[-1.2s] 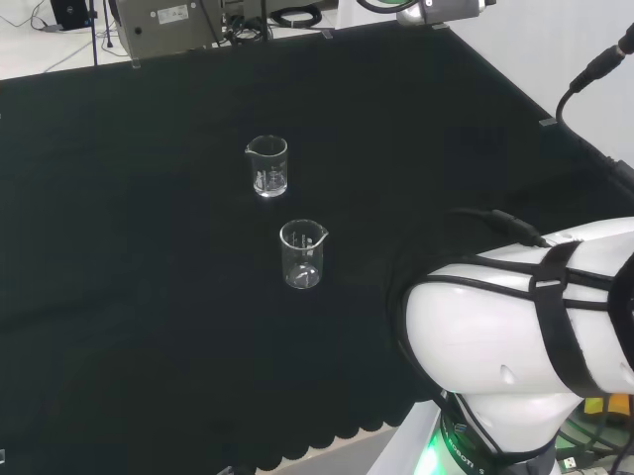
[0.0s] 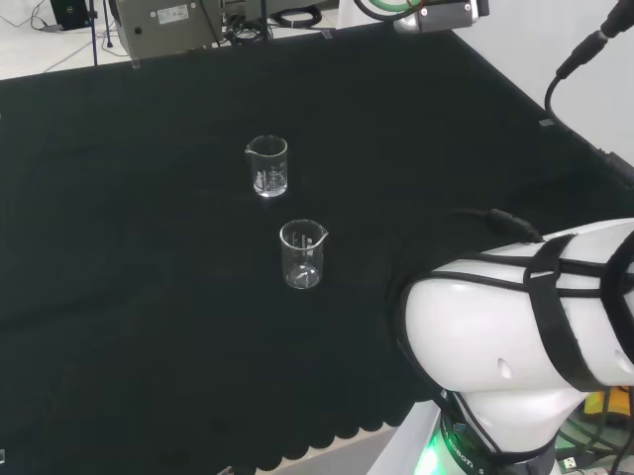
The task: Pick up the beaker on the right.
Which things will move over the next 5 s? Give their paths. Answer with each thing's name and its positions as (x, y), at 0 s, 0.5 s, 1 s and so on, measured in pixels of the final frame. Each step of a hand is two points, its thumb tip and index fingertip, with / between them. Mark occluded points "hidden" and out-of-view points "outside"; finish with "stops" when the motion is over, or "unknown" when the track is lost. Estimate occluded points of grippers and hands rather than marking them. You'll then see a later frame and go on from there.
white and black robot hand: outside outside outside (311, 88)/(325, 45) (297, 108)/(307, 67) (287, 134)/(291, 92) (285, 152)/(282, 107) (279, 168)/(274, 119) (272, 171)/(268, 121) (267, 170)/(263, 122) (262, 172)/(259, 125)

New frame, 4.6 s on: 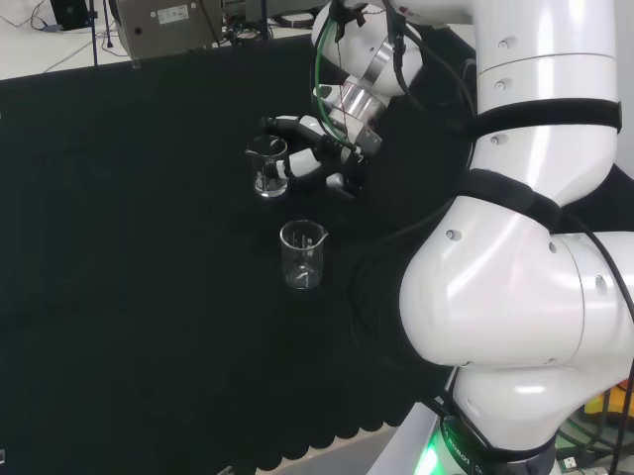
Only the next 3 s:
clear glass beaker: (267, 166) (267, 166) (267, 166) (267, 166) (267, 165) (268, 156) (269, 147)
white and black robot hand: (266, 170)/(262, 123) (261, 172)/(258, 126) (257, 174)/(255, 130) (254, 175)/(252, 137) (252, 175)/(250, 142) (251, 168)/(250, 136) (250, 161)/(251, 129)

